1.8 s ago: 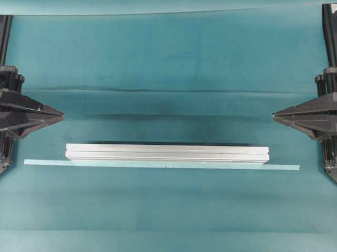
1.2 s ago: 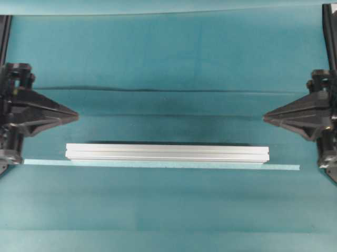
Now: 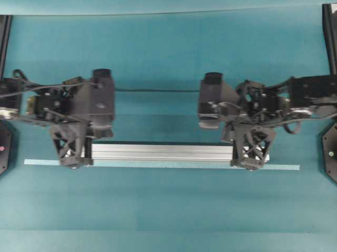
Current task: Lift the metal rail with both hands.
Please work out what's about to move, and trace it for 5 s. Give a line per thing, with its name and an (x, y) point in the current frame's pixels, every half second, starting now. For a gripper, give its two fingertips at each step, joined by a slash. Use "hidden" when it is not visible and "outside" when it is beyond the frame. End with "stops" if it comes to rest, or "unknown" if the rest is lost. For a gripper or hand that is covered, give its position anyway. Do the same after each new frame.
left gripper: (84, 159)/(84, 118) (91, 161)/(91, 122) (98, 163)/(98, 126) (104, 165)/(105, 130) (107, 166)/(107, 132) (110, 167)/(110, 134) (112, 167)/(113, 136) (111, 164)/(112, 140) (111, 160)/(111, 145) (111, 158)/(111, 145) (108, 154)/(109, 140)
right gripper: (237, 161)/(238, 120) (234, 163)/(235, 124) (231, 166)/(232, 128) (228, 169)/(229, 132) (226, 170)/(227, 135) (225, 171)/(226, 137) (223, 172)/(224, 140) (223, 167)/(224, 143) (223, 162)/(224, 147) (223, 159)/(224, 147) (224, 154)/(225, 141)

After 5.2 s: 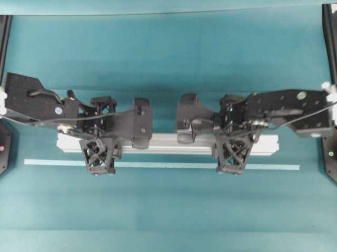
silver metal rail: (168, 144) (170, 136) (172, 127) (171, 117) (169, 107) (168, 105) (168, 104) (167, 109) (167, 114) (167, 126) (165, 134)
left gripper: (106, 151)/(107, 137) (105, 144)/(106, 128) (104, 137)/(105, 120) (98, 127)/(98, 108) (90, 115)/(90, 95) (89, 114)/(89, 93) (89, 114)/(90, 93) (92, 118)/(93, 98) (96, 123)/(96, 103) (103, 133)/(103, 116) (105, 141)/(105, 126)
right gripper: (225, 151)/(226, 137) (230, 143)/(230, 128) (234, 136)/(234, 119) (238, 128)/(239, 109) (242, 120)/(243, 99) (241, 117)/(242, 97) (240, 116)/(241, 96) (235, 120)/(236, 100) (230, 124)/(231, 105) (226, 135)/(227, 119) (221, 143)/(222, 127)

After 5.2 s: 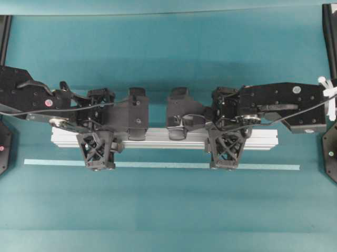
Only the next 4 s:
silver metal rail: (164, 138) (166, 144) (165, 148) (166, 151) (166, 152) stops
left gripper: (106, 145)/(106, 130) (108, 151)/(109, 137) (110, 155)/(111, 142) (111, 157)/(112, 144) (112, 158)/(113, 145) (113, 159)/(114, 146) (114, 161)/(114, 145) (113, 166)/(114, 140) (112, 170)/(113, 138)
right gripper: (219, 146)/(220, 131) (218, 150)/(219, 136) (216, 155)/(217, 141) (216, 158)/(217, 145) (217, 159)/(217, 146) (217, 160)/(218, 147) (217, 160)/(218, 147) (218, 164)/(219, 144) (219, 171)/(220, 139)

